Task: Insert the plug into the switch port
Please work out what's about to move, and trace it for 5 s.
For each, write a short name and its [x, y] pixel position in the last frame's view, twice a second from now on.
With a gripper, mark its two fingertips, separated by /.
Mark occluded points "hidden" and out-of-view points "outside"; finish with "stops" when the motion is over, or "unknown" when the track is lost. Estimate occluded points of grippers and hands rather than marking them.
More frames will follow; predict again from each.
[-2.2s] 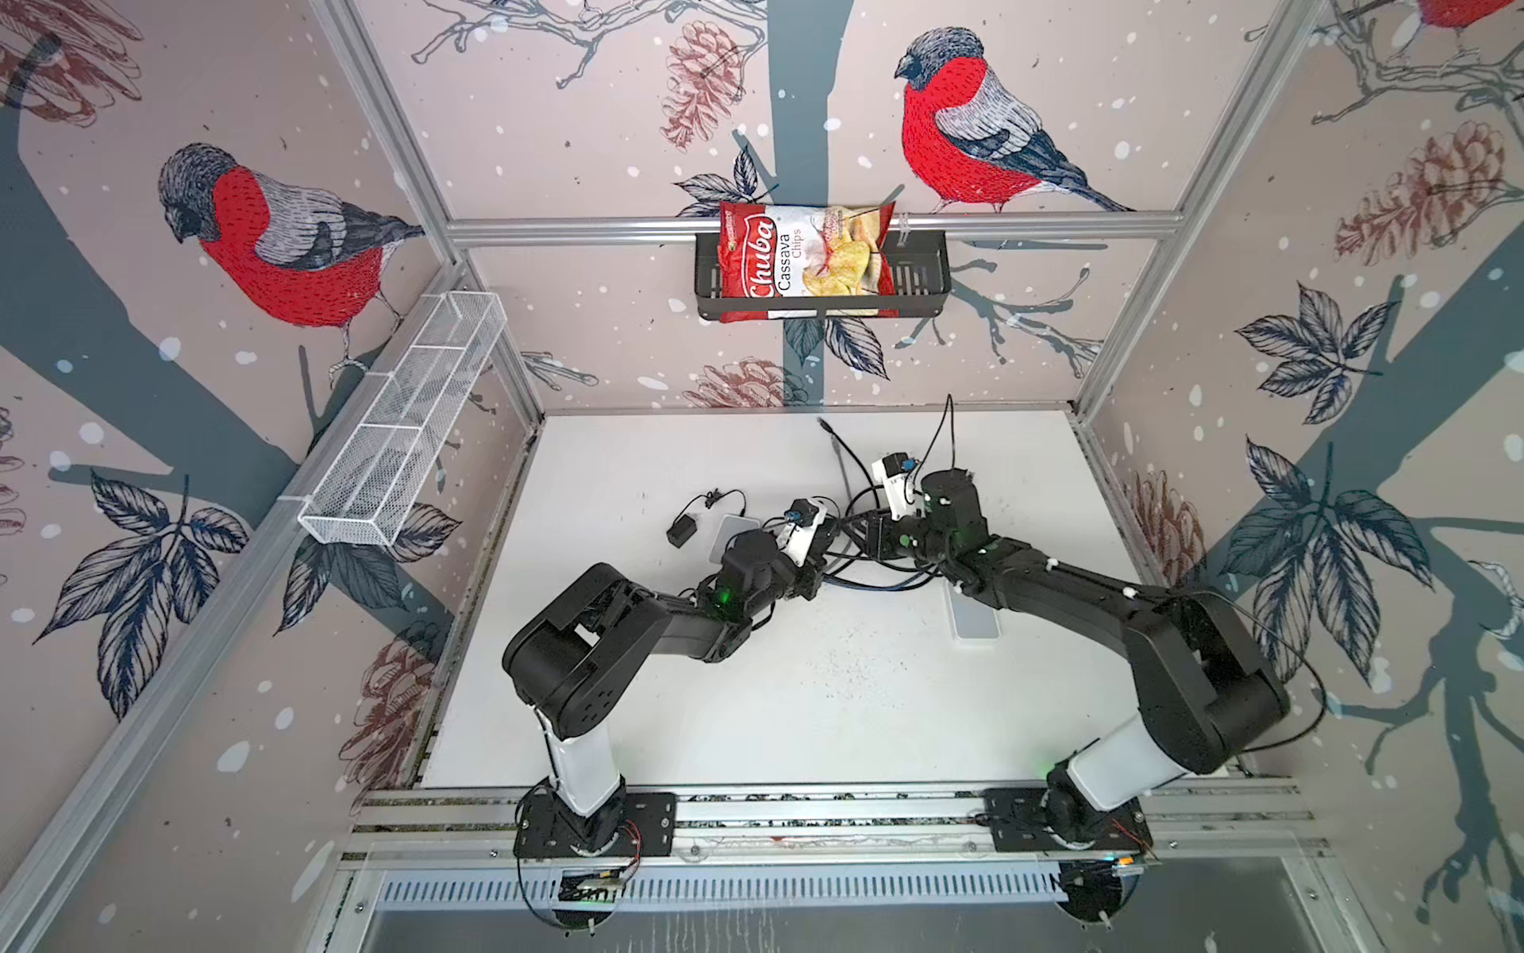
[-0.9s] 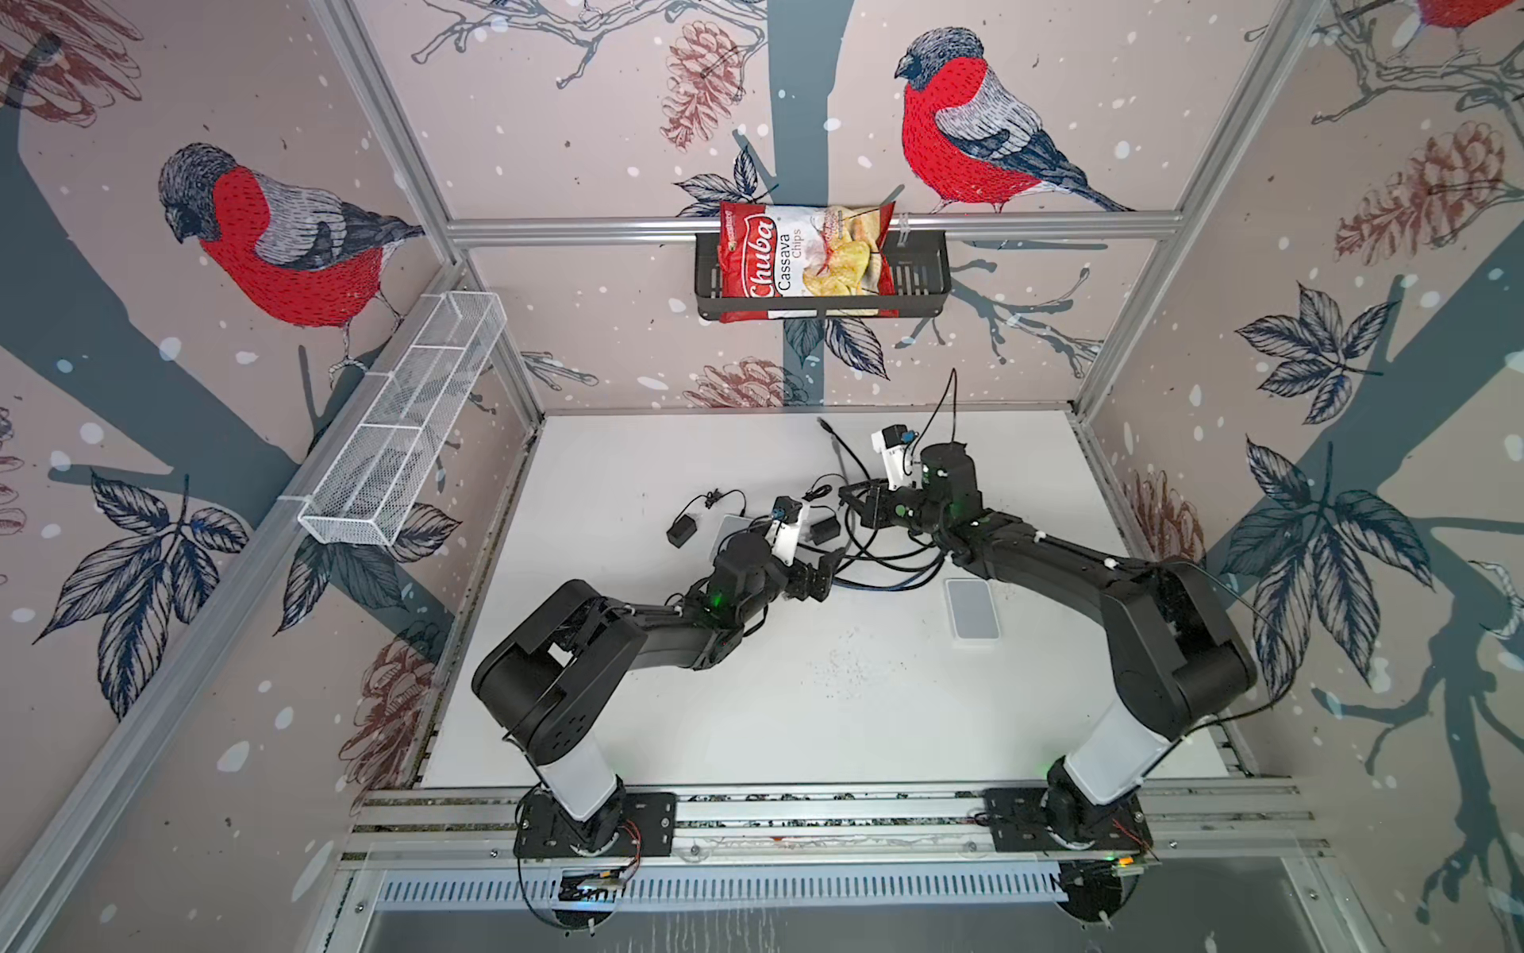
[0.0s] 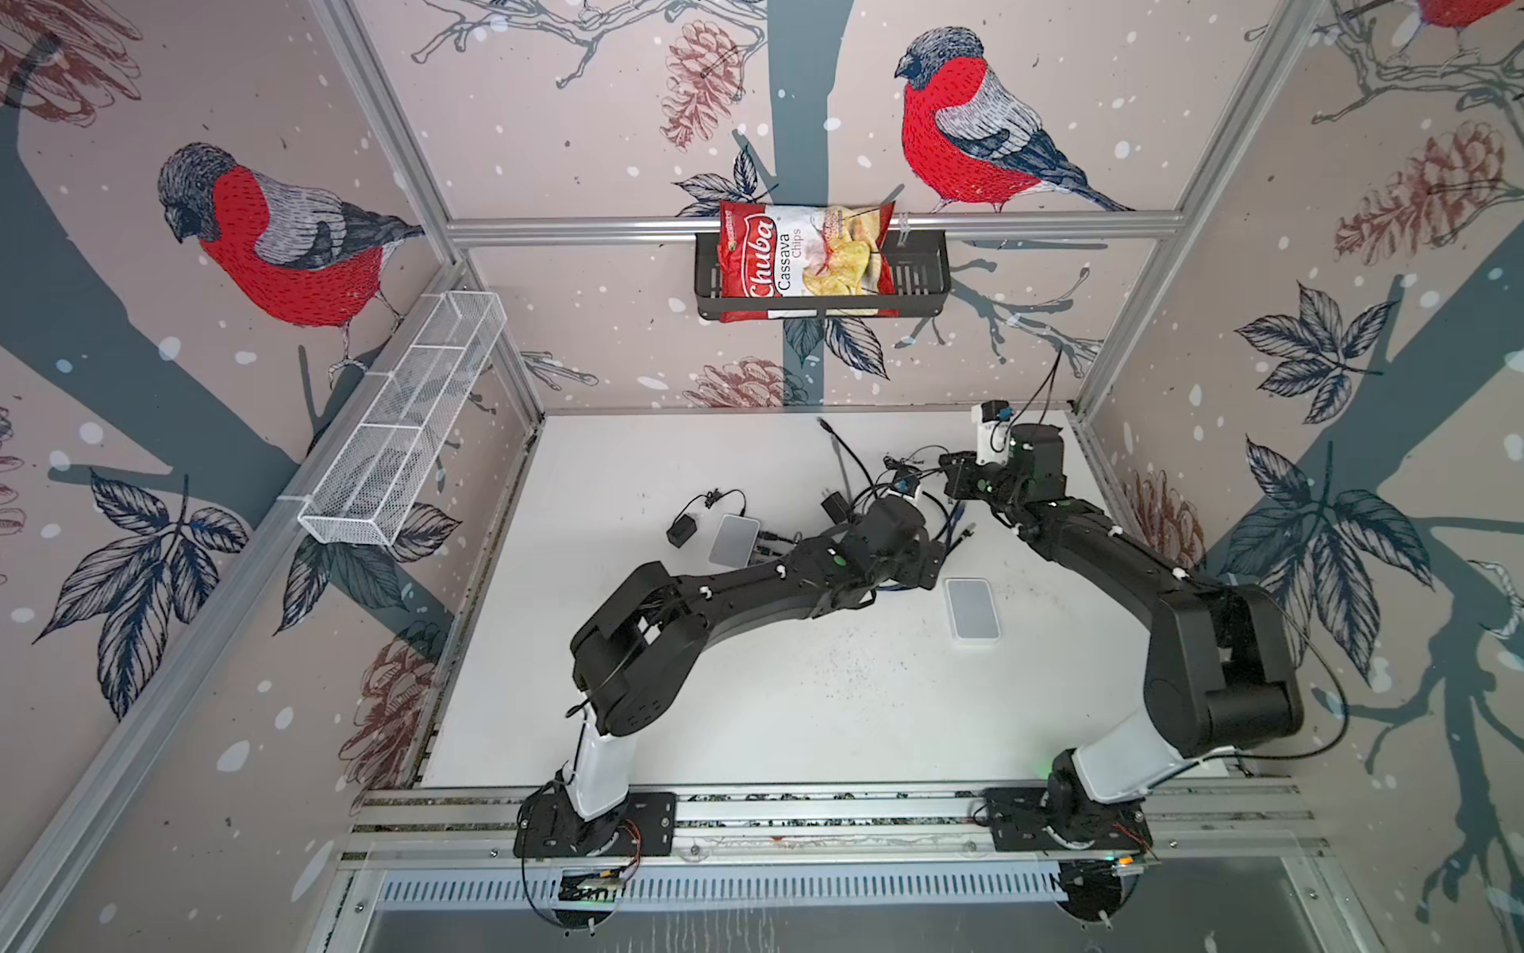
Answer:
small white network switch: [972, 608] [972, 608] [974, 608] [967, 608] [910, 617] [888, 622] [869, 623] [843, 609] [832, 589] stops
black power adapter: [836, 505] [860, 493] [898, 496] [905, 498] [905, 498] [907, 503] [907, 504] [902, 512] [894, 524] [888, 534] hidden
robot's left gripper: [885, 530]/[941, 551] [931, 583]/[989, 601] [942, 596]/[1000, 610] [929, 586]/[984, 603] [876, 603]/[925, 624] [867, 607]/[909, 630] [854, 609]/[891, 631] [819, 590]/[858, 611] [812, 573]/[850, 599] [820, 566]/[855, 598] [827, 568]/[861, 600]
robot's right gripper: [941, 459]/[943, 459] [988, 480]/[990, 480] [1011, 485]/[1013, 485] [1010, 488]/[1012, 488] [1006, 484]/[1008, 484] [972, 480]/[973, 480] [967, 470]/[969, 470] [935, 497]/[936, 497] [889, 519]/[890, 519] [864, 534]/[865, 533] [863, 540]/[863, 539]

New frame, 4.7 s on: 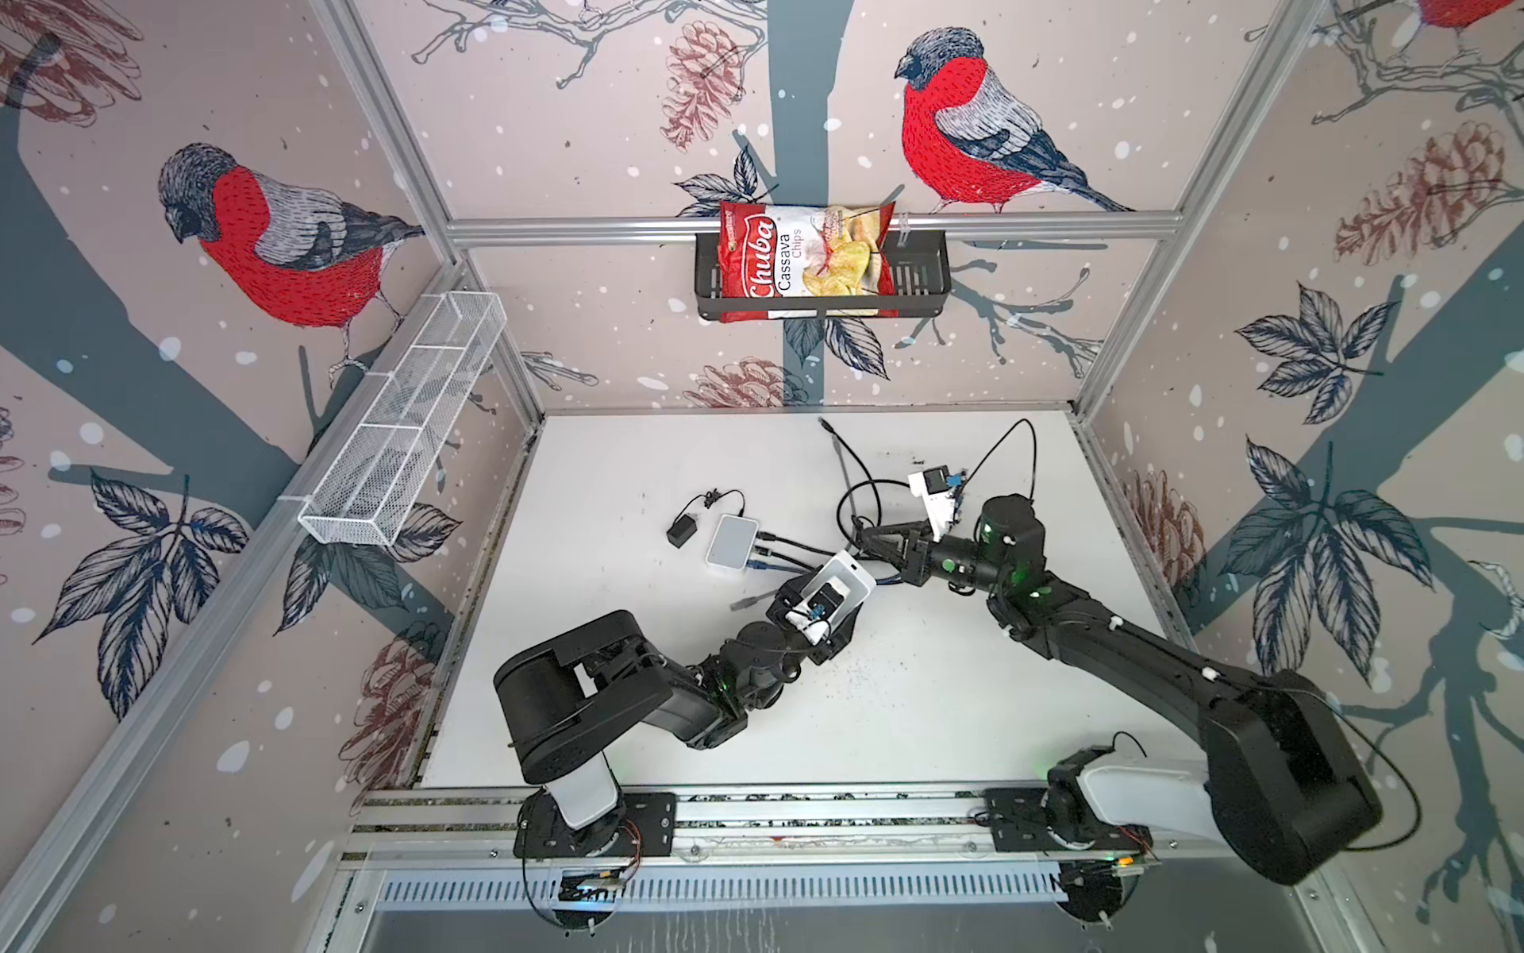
small white network switch: [838, 591] [838, 590] [838, 589] [836, 579] [828, 571] [819, 583] [791, 602] [760, 622] [766, 630] [787, 638] [799, 641]
robot's left gripper: [822, 568]/[857, 600] [826, 568]/[861, 600] [826, 569]/[860, 602] [825, 556]/[862, 585] [816, 548]/[854, 576] [807, 560]/[846, 587] [767, 593]/[808, 610] [738, 620]/[779, 632] [745, 626]/[785, 641] [768, 638]/[803, 663] [786, 640]/[818, 668]
robot's right gripper: [864, 534]/[866, 533] [859, 545]/[861, 544] [858, 551]/[859, 550] [854, 540]/[855, 539] [843, 533]/[844, 532] [836, 533]/[839, 531] [861, 511]/[875, 506] [900, 490]/[917, 491] [877, 498]/[890, 498] [867, 485]/[880, 484] [863, 472]/[876, 470]

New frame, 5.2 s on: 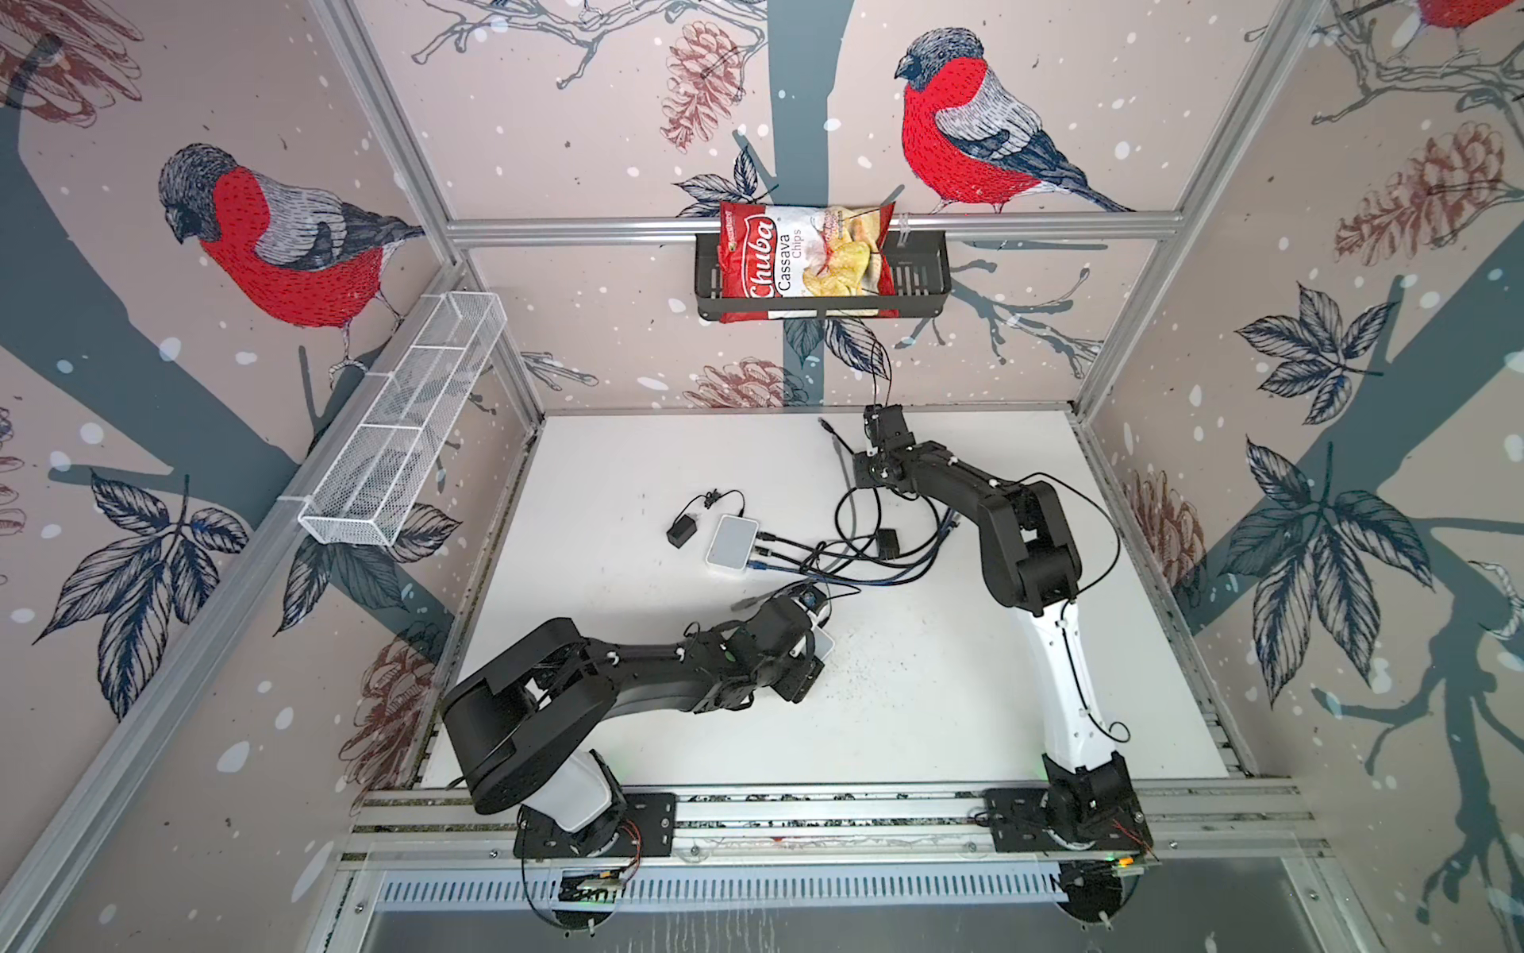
black power adapter: [886, 543] [886, 543] [903, 542] [910, 540] [910, 539] [910, 538] [910, 538] [912, 543] [917, 555] [923, 567] [924, 569]
black ethernet cable: [867, 519] [869, 519] [886, 509] [890, 508] [886, 514] [883, 517] [883, 517] [886, 519] [894, 525] stops
robot's left gripper: [786, 640]/[818, 668] [774, 633]/[814, 663] [763, 621]/[806, 648] [760, 620]/[804, 645] [754, 618]/[799, 641] [752, 614]/[797, 636] [745, 615]/[791, 636] stops
robot's right gripper: [863, 470]/[876, 468] [879, 466]/[879, 466] [931, 437]/[932, 438] [951, 393]/[951, 393] [913, 461]/[926, 462] [900, 499]/[914, 499] [898, 494]/[900, 494] [928, 483]/[929, 483] [963, 494]/[964, 495] [959, 524]/[961, 525] [915, 502]/[927, 501]

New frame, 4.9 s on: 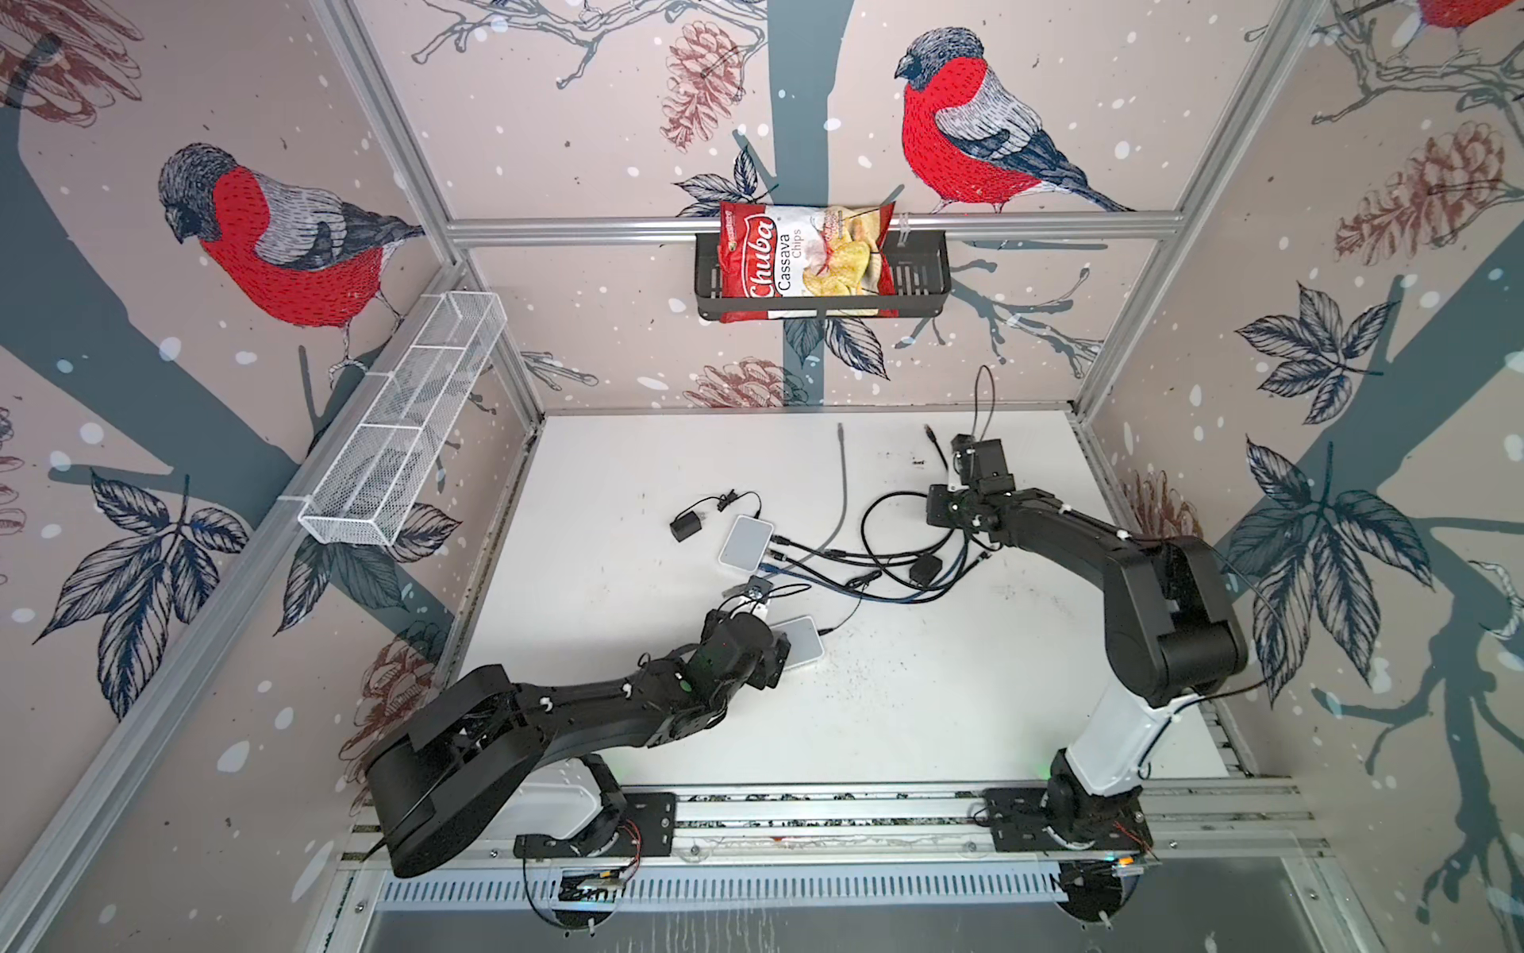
robot's left gripper: [736, 616]/[782, 636] [732, 615]/[779, 635] [727, 611]/[775, 630] [722, 611]/[770, 629] [722, 611]/[770, 629] [722, 610]/[770, 627] [722, 610]/[770, 627] [722, 609]/[770, 626] [722, 608]/[771, 624] [733, 584]/[788, 606] [772, 564]/[816, 603]
robot's right gripper: [930, 505]/[943, 506] [902, 514]/[912, 505] [840, 557]/[844, 546] [845, 561]/[849, 550] [845, 539]/[845, 538] [839, 541]/[843, 527] [832, 536]/[832, 534] [835, 506]/[836, 503] [863, 426]/[865, 423] [863, 506]/[864, 502] [862, 560]/[863, 557]

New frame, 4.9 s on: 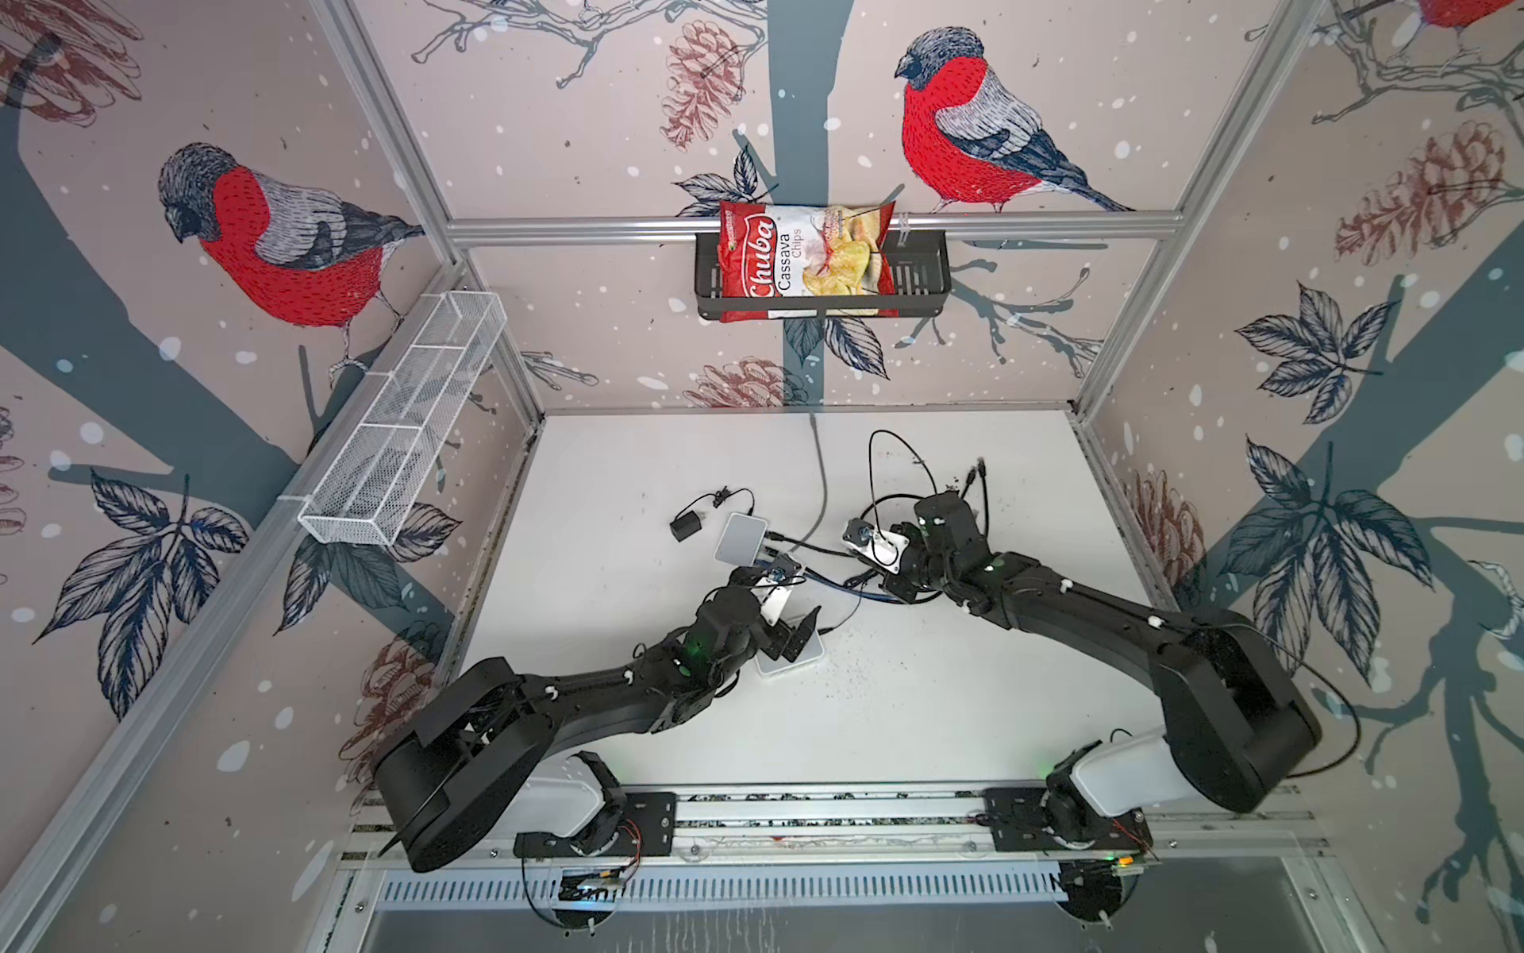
robot's left gripper: [768, 569]/[815, 606] [800, 542]/[829, 595] [821, 575]/[829, 622] [828, 564]/[834, 600] [838, 576]/[841, 601] [839, 570]/[842, 601] [830, 572]/[834, 600] [834, 575]/[837, 599] [835, 578]/[836, 590] [828, 574]/[829, 584] [823, 581]/[824, 591]
robot's right gripper: [863, 557]/[864, 554] [857, 578]/[858, 574] [853, 585]/[854, 582] [849, 589]/[850, 586] stops

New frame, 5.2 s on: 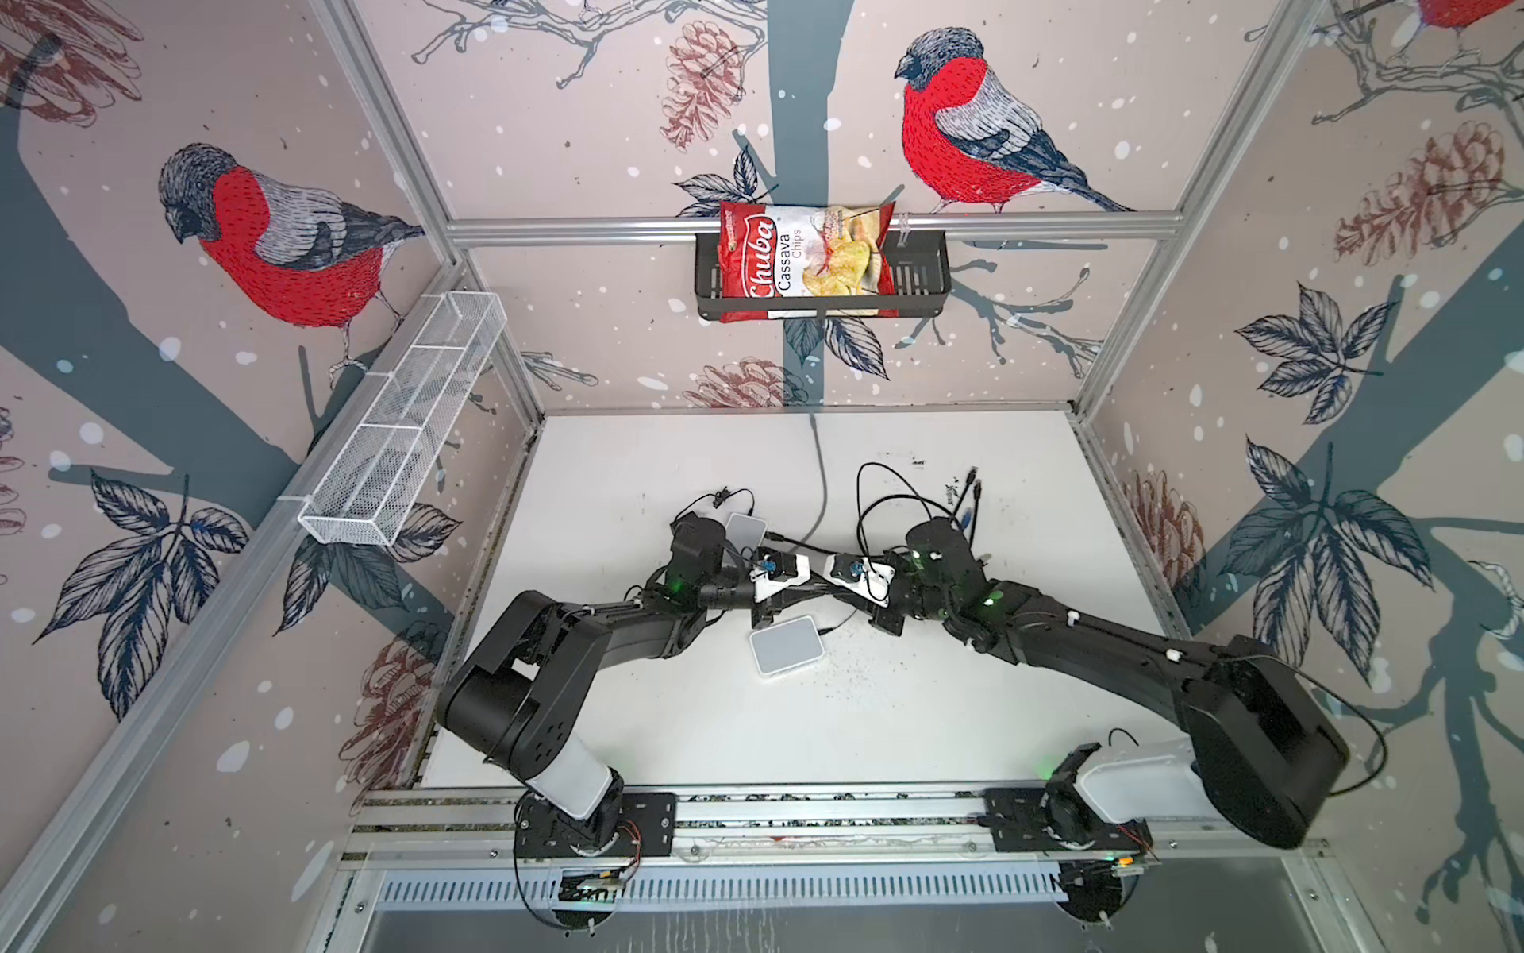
small white network switch: [786, 646] [786, 646] [786, 646] [786, 646] [786, 646] [786, 646] [782, 638] [774, 623] stops
robot's left gripper: [822, 582]/[824, 592] [823, 579]/[824, 590] [791, 526]/[820, 578] [788, 551]/[827, 583] [781, 587]/[819, 630] [776, 619]/[802, 674] [774, 611]/[805, 663] [765, 592]/[807, 629] [750, 577]/[794, 602] [761, 587]/[798, 605] [764, 587]/[798, 602]
robot's right gripper: [837, 595]/[841, 579] [833, 592]/[834, 590] [849, 583]/[851, 580] [872, 583]/[875, 581] [882, 570]/[884, 568] [889, 571]/[891, 569] [891, 565]/[894, 563] [897, 569]/[899, 567] [870, 603]/[872, 601] [831, 642]/[833, 639] [822, 651]/[824, 649]

